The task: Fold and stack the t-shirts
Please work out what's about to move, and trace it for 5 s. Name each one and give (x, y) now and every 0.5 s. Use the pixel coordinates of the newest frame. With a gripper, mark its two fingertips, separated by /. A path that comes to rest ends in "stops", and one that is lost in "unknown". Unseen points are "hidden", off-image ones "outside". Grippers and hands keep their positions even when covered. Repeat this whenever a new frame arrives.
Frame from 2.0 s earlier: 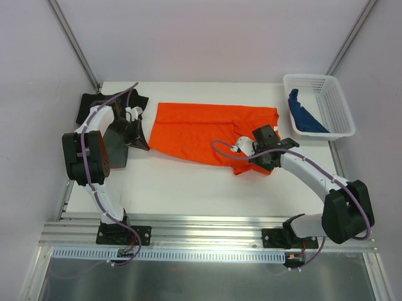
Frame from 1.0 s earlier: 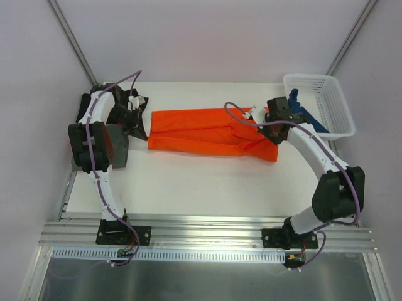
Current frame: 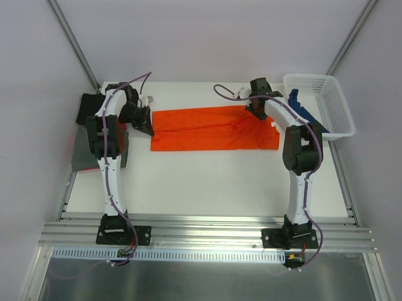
orange t-shirt: (215, 129) (215, 127) (215, 124) (214, 123) (214, 122) (214, 122) (214, 122) (214, 122) (214, 122) (212, 129) (210, 145)
robot's left gripper: (153, 135)/(154, 135) (153, 134)/(153, 134) (151, 130)/(152, 130) (151, 129)/(152, 129) (143, 132)/(157, 129) (140, 126)/(157, 124) (164, 106)/(177, 106) (167, 106)/(180, 106) (168, 113)/(181, 111) (167, 120)/(179, 118) (163, 146)/(176, 142)
robot's right gripper: (265, 116)/(265, 116) (265, 112)/(265, 112) (266, 109)/(266, 109) (270, 102)/(270, 102) (254, 114)/(264, 102) (252, 109)/(266, 98) (242, 110)/(257, 111) (235, 116)/(248, 118) (235, 119)/(248, 121) (233, 120)/(246, 122) (235, 136)/(248, 140)

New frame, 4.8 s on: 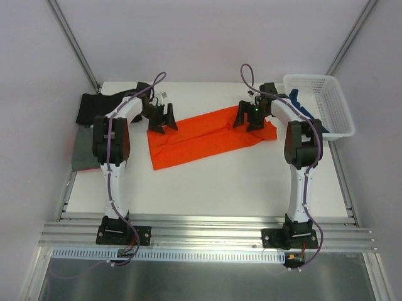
orange t-shirt: (210, 136) (209, 155) (209, 155) (208, 154) (208, 151) (207, 148) (205, 146) (203, 147) stops
robot's left gripper: (165, 133)/(178, 129) (161, 152)/(174, 148) (160, 137)/(175, 137) (150, 138)/(164, 137) (150, 148)/(164, 146) (151, 161)/(166, 159) (165, 174)/(179, 176) (167, 173)/(181, 175) (164, 172)/(178, 174) (163, 171)/(177, 173) (166, 173)/(180, 175)
robot's right gripper: (234, 127)/(246, 130) (236, 141)/(249, 146) (234, 132)/(247, 136) (237, 139)/(250, 143) (239, 141)/(253, 145) (234, 124)/(247, 128) (217, 109)/(229, 112) (222, 107)/(235, 111) (225, 113)/(238, 117) (226, 124)/(239, 128) (225, 117)/(238, 120)

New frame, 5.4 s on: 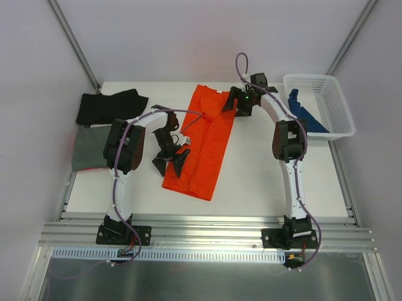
orange t-shirt: (202, 143) (201, 142) (205, 142) (205, 142) (205, 142) (205, 142) (205, 142) (205, 142) (205, 142) (205, 137) (207, 127)
robot's left gripper: (165, 176)/(179, 177) (168, 178)/(182, 180) (177, 182)/(191, 186) (178, 166)/(193, 174) (175, 166)/(192, 168) (174, 180)/(188, 179) (174, 185)/(187, 184) (177, 189)/(186, 187) (181, 188)/(181, 187) (181, 176)/(182, 176) (186, 150)/(186, 150)
robot's right gripper: (223, 111)/(235, 116) (218, 109)/(230, 113) (218, 107)/(229, 111) (226, 116)/(240, 120) (233, 169)/(246, 174) (224, 183)/(234, 188) (221, 190)/(230, 194) (222, 193)/(229, 196) (224, 190)/(224, 190) (227, 178)/(227, 178) (232, 145)/(232, 145)

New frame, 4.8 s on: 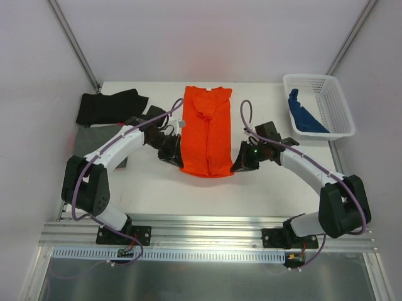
orange t-shirt: (207, 132) (208, 121) (207, 120) (207, 120) (206, 118) (205, 116) stops
robot's left gripper: (183, 166)/(183, 166) (185, 135)/(186, 135) (179, 125)/(194, 123) (175, 114)/(191, 113) (186, 128)/(200, 126) (192, 132)/(207, 131) (189, 123)/(204, 124) (169, 135)/(184, 133) (175, 141)/(188, 138) (181, 147)/(190, 144) (183, 149)/(192, 146)
robot's right gripper: (231, 170)/(231, 170) (232, 128)/(232, 128) (221, 122)/(231, 125) (223, 115)/(234, 118) (212, 127)/(222, 130) (210, 109)/(219, 113) (214, 117)/(224, 121) (231, 129)/(241, 134) (230, 136)/(239, 141) (226, 142)/(232, 145) (224, 144)/(230, 147)

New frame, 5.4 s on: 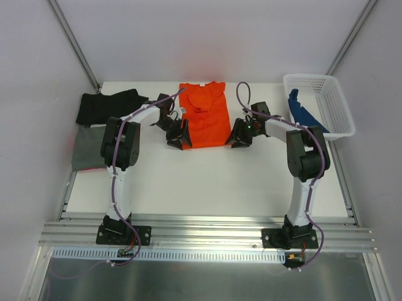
orange t-shirt: (205, 115) (205, 115) (206, 116) (209, 120) (212, 120) (212, 119) (211, 113) (211, 110) (212, 111) (212, 113) (212, 120)
robot's left gripper: (184, 149)/(192, 146) (184, 149)/(192, 147) (187, 148)/(188, 147) (184, 147)/(184, 147) (185, 129)/(185, 129) (191, 108)/(192, 108) (192, 98)/(193, 98) (181, 89)/(198, 90) (172, 98)/(189, 97) (174, 114)/(188, 109) (184, 114)/(194, 107)
robot's right gripper: (226, 143)/(232, 146) (227, 143)/(231, 145) (229, 144)/(229, 144) (233, 146)/(233, 146) (235, 138)/(235, 138) (233, 112)/(233, 112) (230, 108)/(231, 108) (226, 94)/(241, 96) (206, 105)/(219, 108) (208, 114)/(220, 119) (209, 121)/(221, 126)

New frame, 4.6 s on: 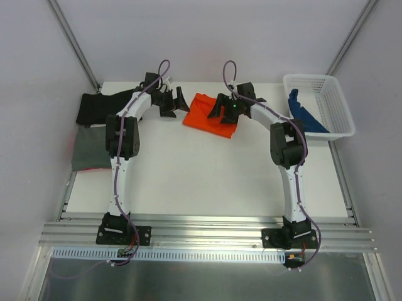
orange t-shirt: (212, 116) (212, 121) (213, 125) (185, 127) (151, 132) (120, 134) (107, 137) (104, 142) (101, 144) (99, 149) (96, 150)
robot's left gripper: (177, 116)/(190, 110) (191, 116)/(199, 110) (201, 126)/(201, 125) (180, 123)/(181, 122) (146, 124)/(147, 124) (113, 126)/(114, 126) (100, 129)/(101, 128) (94, 134)/(95, 133) (85, 140)/(86, 139) (63, 149)/(81, 142) (57, 138)/(81, 132)
robot's right gripper: (208, 118)/(220, 122) (209, 123)/(221, 127) (210, 124)/(221, 129) (236, 112)/(248, 118) (244, 113)/(257, 119) (244, 113)/(257, 118) (239, 113)/(252, 118) (239, 115)/(252, 119) (237, 117)/(250, 122) stops

